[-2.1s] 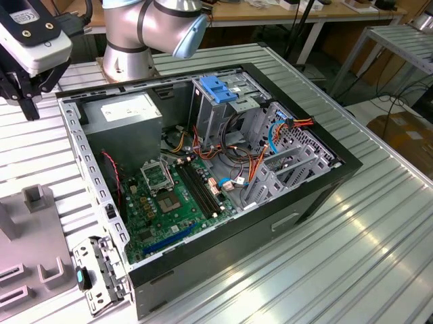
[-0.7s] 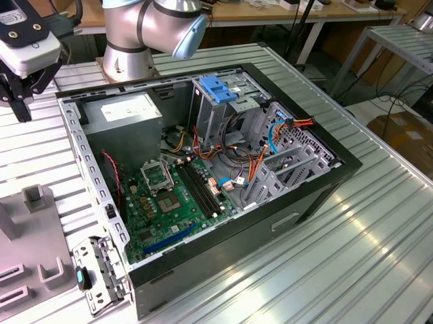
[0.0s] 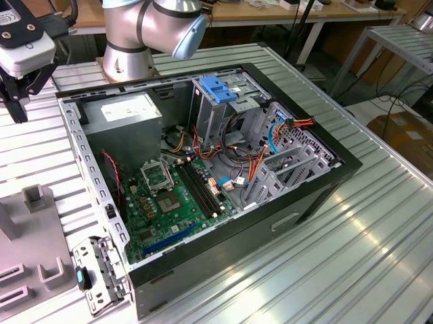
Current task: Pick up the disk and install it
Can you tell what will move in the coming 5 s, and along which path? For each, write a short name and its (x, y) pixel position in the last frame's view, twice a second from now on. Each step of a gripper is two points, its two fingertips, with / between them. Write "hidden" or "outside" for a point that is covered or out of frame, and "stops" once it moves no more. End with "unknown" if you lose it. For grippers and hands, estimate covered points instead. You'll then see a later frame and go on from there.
gripper: (25, 123)/(24, 123) (22, 124)/(21, 124) (20, 124)/(20, 124) (18, 124)/(18, 124) (17, 125)/(16, 125) (15, 125)/(15, 125) (13, 126)/(12, 126) (8, 127)/(8, 127) (3, 128)/(3, 128) outside outside

